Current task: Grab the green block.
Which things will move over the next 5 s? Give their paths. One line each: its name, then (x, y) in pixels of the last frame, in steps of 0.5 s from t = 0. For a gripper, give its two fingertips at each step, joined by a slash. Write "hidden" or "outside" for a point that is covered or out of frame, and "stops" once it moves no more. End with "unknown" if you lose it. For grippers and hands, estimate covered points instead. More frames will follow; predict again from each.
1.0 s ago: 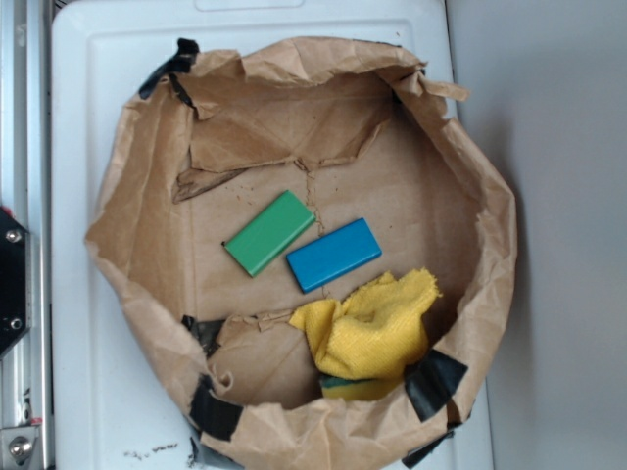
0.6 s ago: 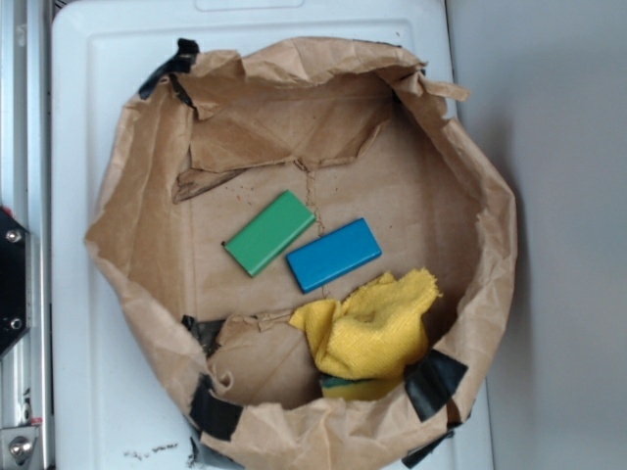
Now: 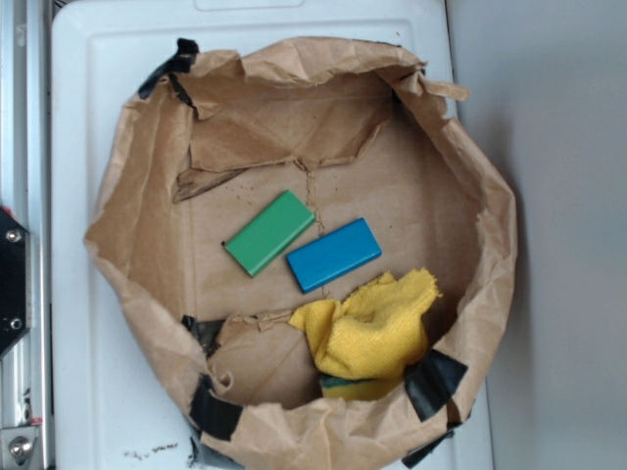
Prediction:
yellow cloth: (369, 326) (369, 326) (369, 326) (369, 326) (369, 326) (373, 328) (379, 334) (370, 333) stops
black robot gripper: outside outside (152, 338)/(157, 191) (286, 319)/(287, 176) (294, 299)/(291, 164) (315, 304)/(314, 191) (323, 321)/(323, 219) (285, 313)/(284, 207) (290, 284)/(284, 157) (298, 285)/(293, 162) (317, 328)/(315, 208)

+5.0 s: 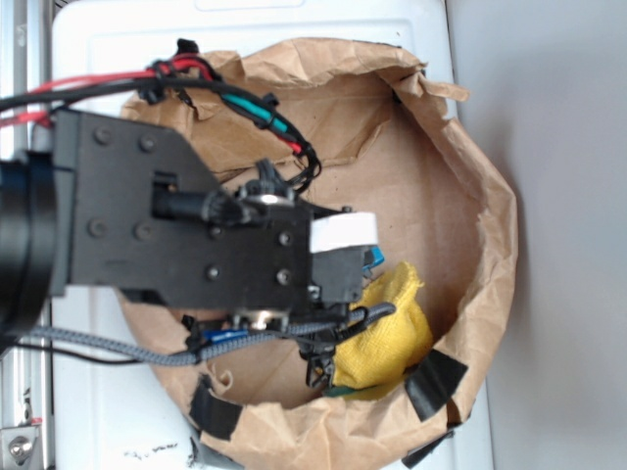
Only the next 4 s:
green block: hidden hidden (269, 233) (269, 233) hidden (270, 233) (272, 234) (271, 235) (258, 246)
black robot gripper: (317, 328)/(315, 208) (296, 302)/(291, 181) (284, 294)/(276, 173) (289, 297)/(280, 184) (283, 292)/(268, 184) (286, 270)/(264, 171) (288, 275)/(259, 185) (280, 266)/(255, 208) (265, 271)/(245, 223)

